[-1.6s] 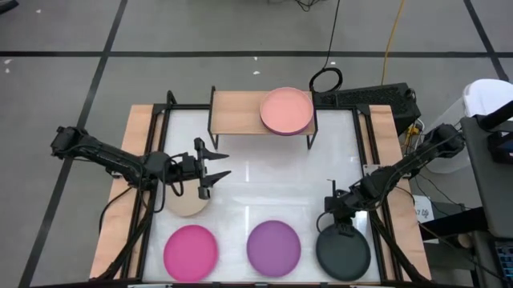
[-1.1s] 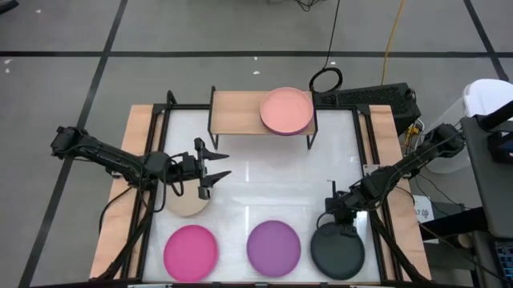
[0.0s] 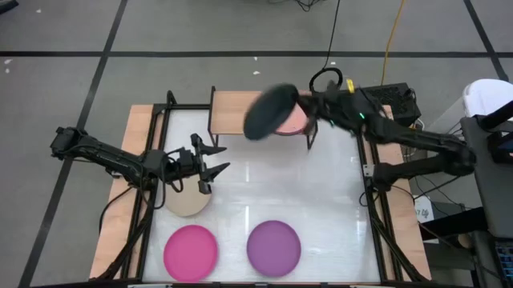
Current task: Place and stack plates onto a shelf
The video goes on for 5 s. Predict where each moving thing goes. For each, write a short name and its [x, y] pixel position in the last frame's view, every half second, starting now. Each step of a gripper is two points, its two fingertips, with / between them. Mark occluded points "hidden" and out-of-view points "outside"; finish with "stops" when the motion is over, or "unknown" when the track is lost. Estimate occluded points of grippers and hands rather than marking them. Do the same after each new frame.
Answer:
dark green plate: [271, 112] [248, 106] [234, 102] [235, 102] [237, 112] stops
beige plate: [186, 191] [186, 191] [186, 191] [186, 191] [186, 191] [186, 191] [186, 191] [186, 191] [184, 190] [184, 186] [200, 177]
robot's left gripper: [227, 148]/[230, 163] [214, 139]/[219, 152] [215, 142]/[220, 155] [215, 142]/[220, 155] [215, 142]/[220, 155] [217, 146]/[221, 159] [227, 168]/[229, 182] [212, 188]/[217, 199] [199, 194]/[206, 203] [197, 203]/[198, 204] [206, 202]/[206, 202]
robot's right gripper: [293, 96]/[293, 96] [255, 83]/[255, 83] [252, 91]/[252, 91] [253, 90]/[253, 90] [252, 91]/[254, 89] [252, 86]/[254, 83] [286, 144]/[285, 139] [305, 171]/[305, 165] stops

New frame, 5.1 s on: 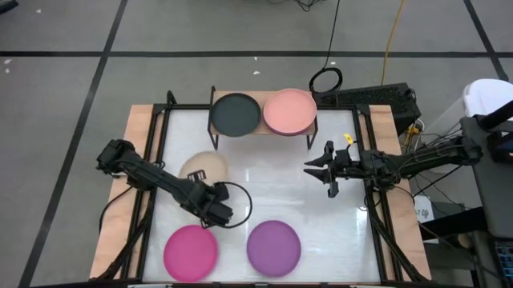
beige plate: [204, 175] [216, 154] [228, 133] [240, 112] stops
robot's left gripper: [208, 196]/[208, 197] [235, 149]/[235, 150] [239, 123]/[239, 124] [240, 127]/[240, 130] [231, 124]/[232, 134] [234, 157]/[236, 167] [242, 184]/[244, 194] [232, 172]/[234, 181] [221, 155]/[224, 164] stops
robot's right gripper: [304, 169]/[304, 164] [305, 173]/[304, 167] [305, 172]/[305, 166] [305, 172]/[305, 166] [305, 172]/[305, 166] [304, 176]/[304, 170] [295, 195]/[294, 189] [290, 207]/[290, 202] [290, 210]/[290, 205] [283, 219]/[283, 214] [284, 223]/[284, 218]

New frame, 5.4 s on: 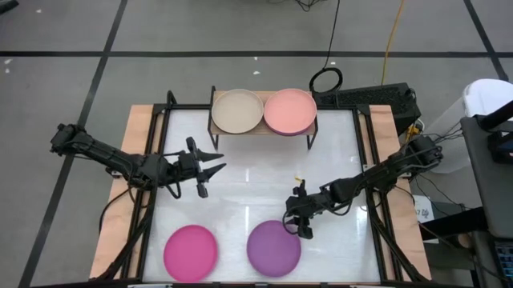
purple plate: [273, 249] [274, 243] [268, 204] [261, 165] [254, 132] [245, 121] [236, 110] stops
magenta plate: [191, 253] [191, 253] [191, 253] [191, 253] [191, 253] [191, 253] [191, 253] [191, 253] [191, 253] [191, 253] [211, 210]
robot's left gripper: [224, 155]/[226, 164] [225, 157]/[227, 166] [225, 158]/[227, 166] [224, 157]/[226, 165] [221, 156]/[223, 164] [222, 157]/[224, 166] [222, 158]/[224, 166] [224, 171]/[224, 179] [217, 209]/[215, 217] [205, 224]/[203, 231] [204, 225]/[203, 228]
robot's right gripper: [286, 222]/[285, 217] [285, 225]/[285, 221] [283, 223]/[283, 223] [273, 194]/[273, 194] [275, 102]/[276, 102] [257, 94]/[257, 94] [261, 87]/[262, 86] [263, 105]/[264, 101] [293, 156]/[294, 150] [303, 169]/[303, 164] [304, 168]/[304, 163]

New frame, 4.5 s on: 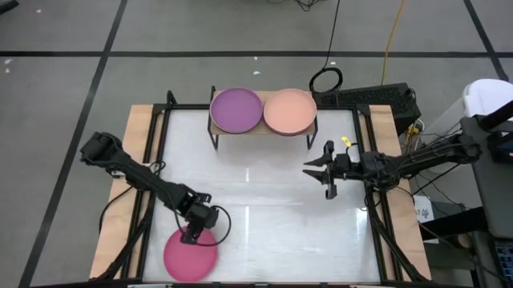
magenta plate: [191, 253] [211, 210] [231, 167] [240, 99] [237, 107] stops
robot's left gripper: [205, 224]/[203, 231] [204, 225]/[203, 228] [225, 175]/[225, 176] [223, 84]/[223, 84] [221, 86]/[223, 88] [219, 81]/[222, 86] [216, 75]/[219, 83] [210, 106]/[212, 114] [208, 123]/[209, 130] [207, 133]/[208, 138] [207, 137]/[207, 138]
robot's right gripper: [303, 169]/[303, 164] [304, 168]/[304, 163] [304, 167]/[304, 161] [304, 167]/[304, 161] [303, 168]/[303, 162] [306, 159]/[307, 153] [319, 150]/[320, 145] [323, 152]/[325, 146] [319, 156]/[320, 151] stops

